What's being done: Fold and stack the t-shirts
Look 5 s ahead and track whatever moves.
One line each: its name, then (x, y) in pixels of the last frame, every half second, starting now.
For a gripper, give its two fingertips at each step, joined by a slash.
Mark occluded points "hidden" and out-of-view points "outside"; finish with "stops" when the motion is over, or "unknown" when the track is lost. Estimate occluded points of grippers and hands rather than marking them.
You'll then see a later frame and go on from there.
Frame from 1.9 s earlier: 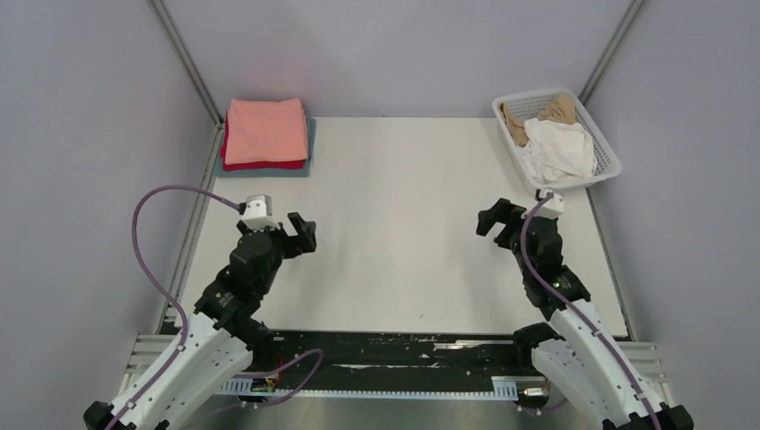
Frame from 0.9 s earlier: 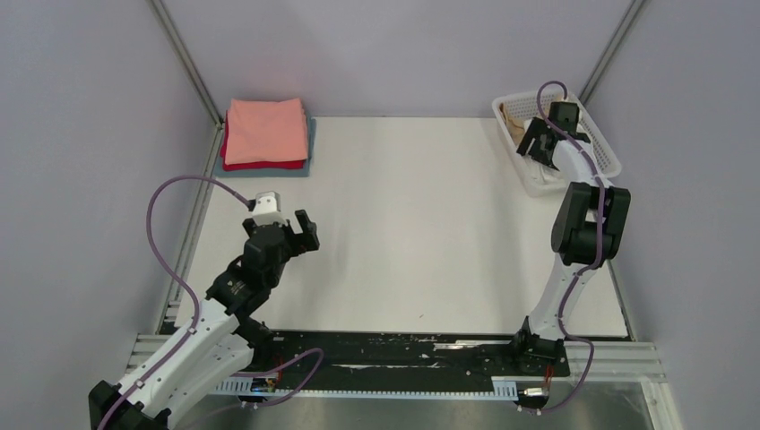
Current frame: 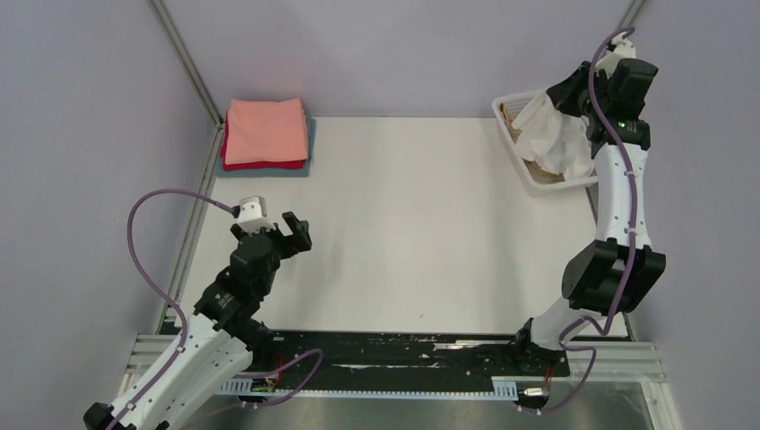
white t-shirt: (555, 135) (427, 113) (400, 194) (399, 233) (399, 233) (396, 233) (394, 232) (391, 222) (373, 176) (327, 198) (357, 225)
robot's left gripper: (273, 228)/(306, 221) (270, 232)/(303, 223) (267, 242)/(299, 231) (284, 249)/(316, 239) (314, 243)/(343, 235) (341, 237)/(341, 237) (336, 231)/(336, 231) (317, 215)/(317, 215) (257, 140)/(257, 140) (150, 133)/(150, 133) (289, 83)/(289, 83)
robot's right gripper: (550, 90)/(551, 91) (441, 61)/(442, 60) (408, 113)/(409, 112) (462, 198)/(495, 206) (443, 199)/(478, 192) (422, 226)/(450, 209) (434, 214)/(452, 206) (462, 191)/(464, 191) (508, 111)/(510, 111) (576, 124)/(578, 123) (515, 134)/(516, 134)

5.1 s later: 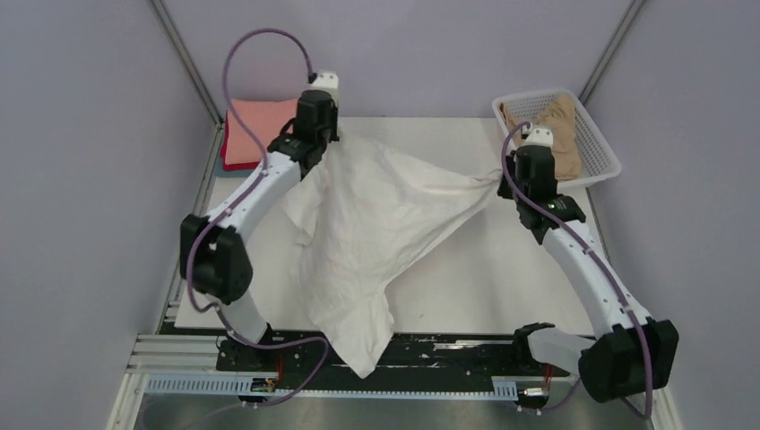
white t-shirt: (375, 233) (399, 233) (399, 233) (399, 233) (387, 207) (392, 204) (395, 203) stops
robot's left gripper: (324, 121)/(325, 121) (342, 147)/(371, 151) (329, 206)/(361, 206) (327, 238)/(357, 232) (339, 173)/(365, 165) (331, 182)/(359, 175) (270, 256)/(299, 237) (268, 282)/(287, 264) (277, 269)/(279, 267) (287, 257)/(287, 257) (289, 257)/(289, 257)
robot's right gripper: (507, 179)/(509, 179) (511, 221)/(544, 234) (466, 189)/(499, 194) (446, 216)/(476, 222) (418, 231)/(445, 235) (432, 224)/(463, 229) (468, 230)/(501, 239) (469, 239)/(503, 249) (472, 242)/(506, 252) (490, 250)/(520, 269) (495, 276)/(510, 287)

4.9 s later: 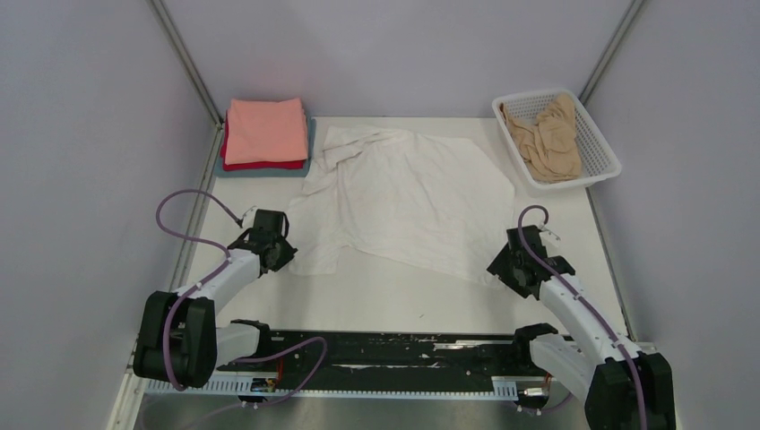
white t-shirt: (399, 203) (399, 203) (399, 203) (398, 196) (384, 166) (368, 183) (346, 241) (378, 242) (400, 251) (401, 240) (401, 233)
robot's left gripper: (289, 257)/(289, 257) (288, 257)/(288, 257) (285, 256)/(285, 256) (284, 235)/(284, 235) (262, 154)/(262, 154) (156, 75)/(156, 75) (82, 89)/(82, 89) (197, 75)/(197, 75) (291, 133)/(291, 133) (310, 125)/(310, 125) (312, 114)/(315, 113)
robot's right gripper: (494, 271)/(512, 285) (495, 277)/(508, 287) (494, 277)/(498, 279) (493, 246)/(495, 246) (514, 155)/(515, 156) (591, 109)/(593, 110) (637, 137)/(639, 137) (585, 141)/(586, 142) (527, 183)/(528, 184) (515, 175)/(517, 176) (508, 156)/(516, 161)

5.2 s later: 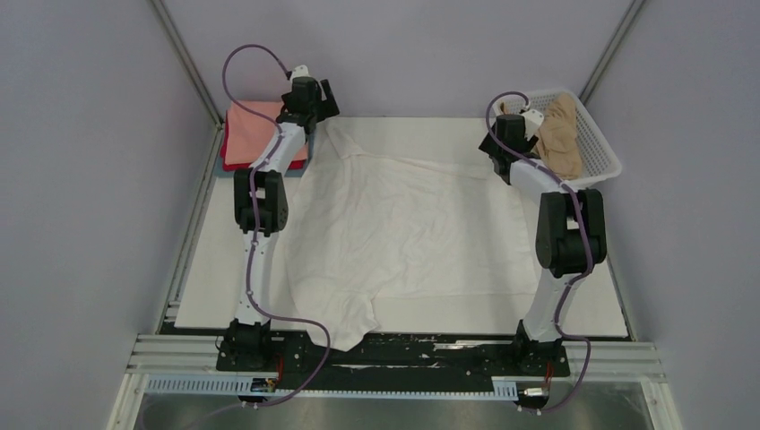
robot's left gripper: (307, 115)/(333, 106) (317, 138)/(343, 127) (339, 216)/(366, 208) (331, 229)/(358, 221) (329, 215)/(356, 207) (325, 165)/(349, 152) (335, 156)/(355, 140) (343, 153)/(360, 136) (368, 118)/(378, 101) (368, 124)/(385, 109) (340, 169)/(367, 159)
robot's right gripper: (493, 144)/(513, 155) (453, 158)/(482, 168) (446, 165)/(473, 176) (454, 135)/(481, 145) (436, 137)/(466, 137) (434, 189)/(465, 192) (432, 209)/(462, 213) (432, 209)/(462, 213) (433, 209)/(463, 213) (435, 209)/(466, 213) (453, 206)/(486, 213)

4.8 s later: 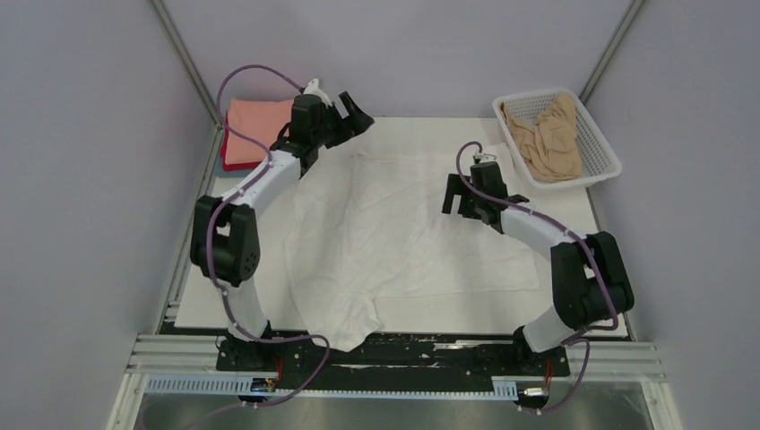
robot's left gripper: (351, 132)/(374, 121) (316, 253)/(344, 243) (312, 261)/(339, 247) (308, 249)/(336, 235) (314, 304)/(347, 301) (313, 330)/(332, 327) (328, 327)/(329, 327) (332, 310)/(332, 310) (338, 300)/(338, 300) (336, 295)/(336, 295) (334, 289)/(334, 289)
robot's right gripper: (445, 206)/(477, 210) (459, 229)/(491, 238) (466, 237)/(497, 249) (466, 231)/(497, 243) (488, 223)/(519, 240) (487, 229)/(519, 246) (506, 236)/(536, 258) (513, 248)/(539, 276) (511, 270)/(526, 289) (518, 275)/(523, 284) (520, 276)/(521, 277)

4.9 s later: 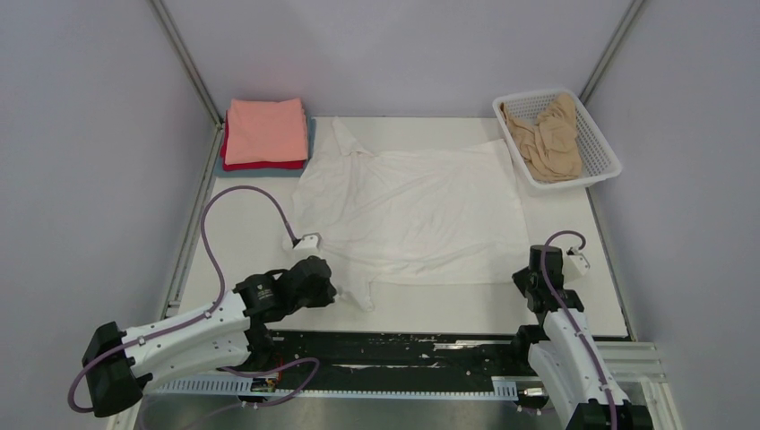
white t-shirt: (403, 216) (406, 210) (406, 201) (406, 197) (406, 195) (406, 195) (403, 201) (402, 238) (402, 261) stops
robot's left gripper: (334, 290)/(334, 290) (335, 258)/(335, 258) (324, 217)/(324, 217) (324, 192)/(324, 192) (320, 174)/(344, 172) (322, 189)/(350, 185) (329, 223)/(354, 213) (327, 270)/(353, 260) (321, 289)/(349, 276) (317, 248)/(346, 236) (321, 199)/(348, 185)
robot's right gripper: (520, 276)/(521, 277) (517, 257)/(518, 258) (511, 220)/(512, 221) (512, 204)/(512, 205) (508, 202)/(513, 207) (479, 187)/(505, 205) (450, 206)/(478, 220) (460, 256)/(488, 274) (464, 275)/(492, 295) (466, 254)/(495, 272) (471, 221)/(501, 240)

